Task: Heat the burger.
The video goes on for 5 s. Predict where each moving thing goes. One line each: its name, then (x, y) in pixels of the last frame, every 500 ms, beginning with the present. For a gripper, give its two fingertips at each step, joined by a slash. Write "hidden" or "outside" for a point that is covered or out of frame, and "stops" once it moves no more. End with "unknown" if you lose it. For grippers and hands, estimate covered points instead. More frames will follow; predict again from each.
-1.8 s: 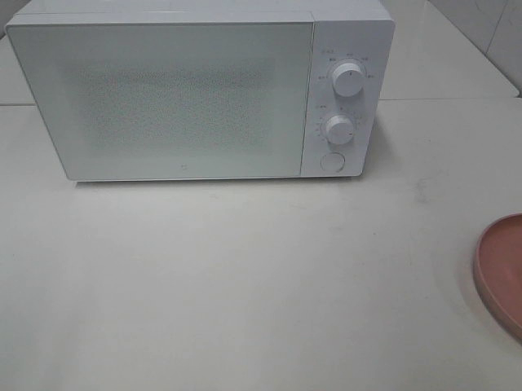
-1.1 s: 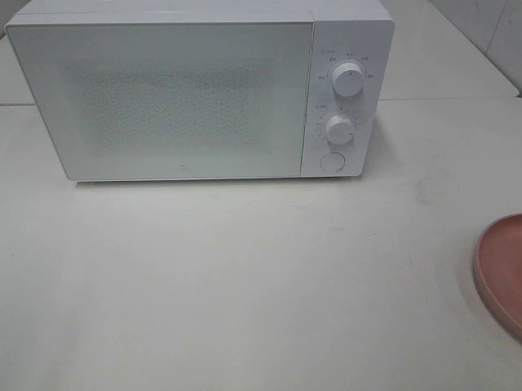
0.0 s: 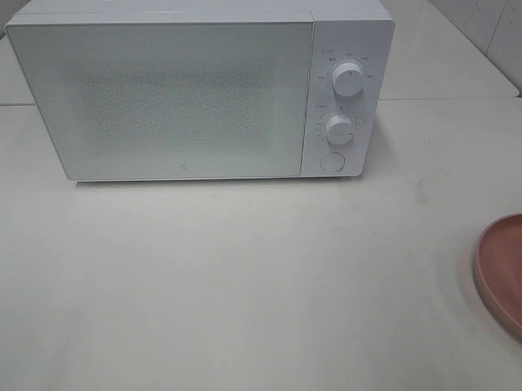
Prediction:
black robot gripper: outside (476, 148)/(480, 138) (453, 147)/(457, 136) (442, 156)/(447, 146) (404, 176)/(409, 169) (363, 183)/(368, 177) (360, 170)/(365, 165) (368, 174)/(373, 175) (376, 191)/(379, 197) (367, 192)/(369, 199) (348, 183)/(350, 190)

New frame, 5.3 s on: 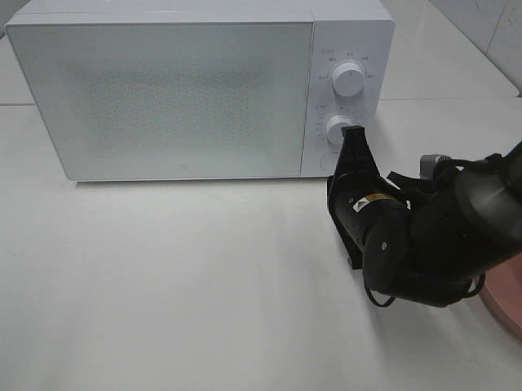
white microwave door: (173, 101) (173, 101) (173, 101) (173, 101) (173, 101) (168, 113) (146, 141) (114, 175) (109, 179) stops
black robot gripper: (337, 178)/(338, 184) (331, 167)/(333, 173) (332, 164)/(333, 169) (333, 161)/(334, 166) (332, 161)/(333, 166) (330, 160)/(331, 165) (329, 160)/(330, 165) (329, 160)/(330, 165) (329, 156)/(330, 161) (324, 154)/(326, 159) (315, 160)/(318, 164)

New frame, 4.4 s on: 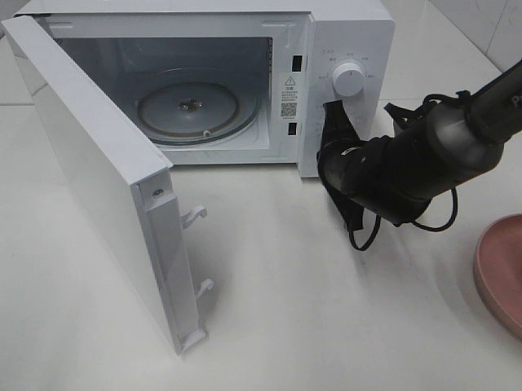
black robot gripper: (325, 153)/(328, 158) (316, 159)/(320, 163) (307, 165)/(312, 167) (311, 175)/(321, 176) (366, 205)/(396, 198) (420, 235)/(471, 220) (449, 263)/(514, 244) (439, 288)/(510, 269) (442, 301)/(505, 283) (469, 296)/(487, 288) (480, 294)/(495, 286)

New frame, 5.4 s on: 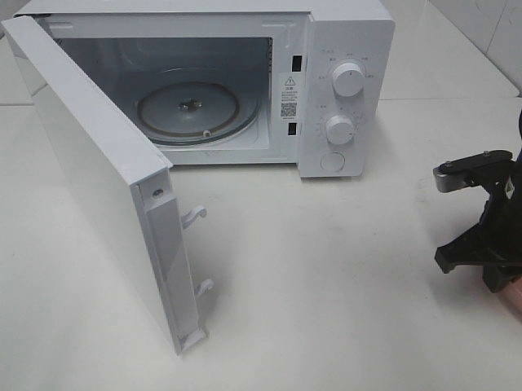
pink plate: (520, 269) (520, 261) (520, 254) (520, 270) (520, 274) (488, 269) (447, 253) (378, 230) (343, 210) (323, 204) (320, 200)
burger: hidden hidden hidden hidden (517, 232) (473, 227) (425, 213) (348, 193) (313, 175) (292, 171) (289, 169)
black robot gripper: (493, 291)/(506, 283) (487, 296)/(499, 288) (483, 298)/(494, 289) (488, 323)/(494, 311) (496, 340)/(500, 327) (481, 340)/(484, 327) (461, 320)/(463, 307) (416, 288)/(417, 275) (393, 264)/(394, 251) (383, 253)/(384, 239) (387, 241)/(388, 228)

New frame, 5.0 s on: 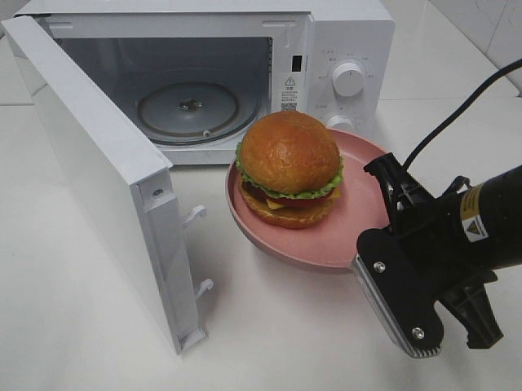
pink plate: (320, 200) (287, 194) (263, 169) (227, 161) (209, 149) (195, 130) (187, 118) (181, 110) (179, 99) (191, 103) (193, 103)
burger: (289, 169) (257, 169) (235, 147) (198, 139) (184, 127) (170, 108) (165, 96) (158, 88) (159, 77) (169, 84) (171, 83)
black robot gripper: (387, 241)/(388, 228) (356, 230)/(357, 218) (323, 201)/(325, 190) (284, 191)/(285, 179) (258, 176)/(260, 164) (237, 155)/(239, 144) (222, 142)/(223, 132) (210, 134)/(211, 125) (202, 125)/(204, 115) (210, 127)/(212, 117) (215, 135)/(213, 109)

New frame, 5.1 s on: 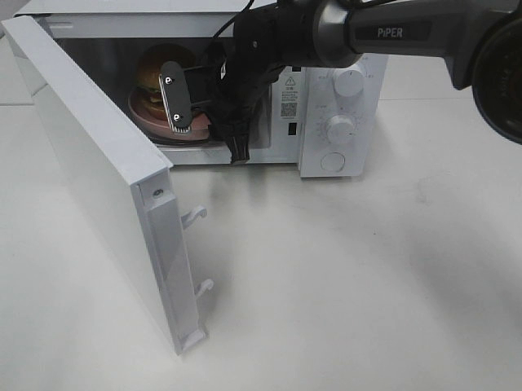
black robot gripper: (215, 137)/(214, 108) (222, 157)/(219, 104) (243, 169)/(240, 112) (267, 169)/(264, 110) (289, 173)/(296, 114) (345, 192)/(363, 138) (432, 241)/(460, 188) outside outside outside outside

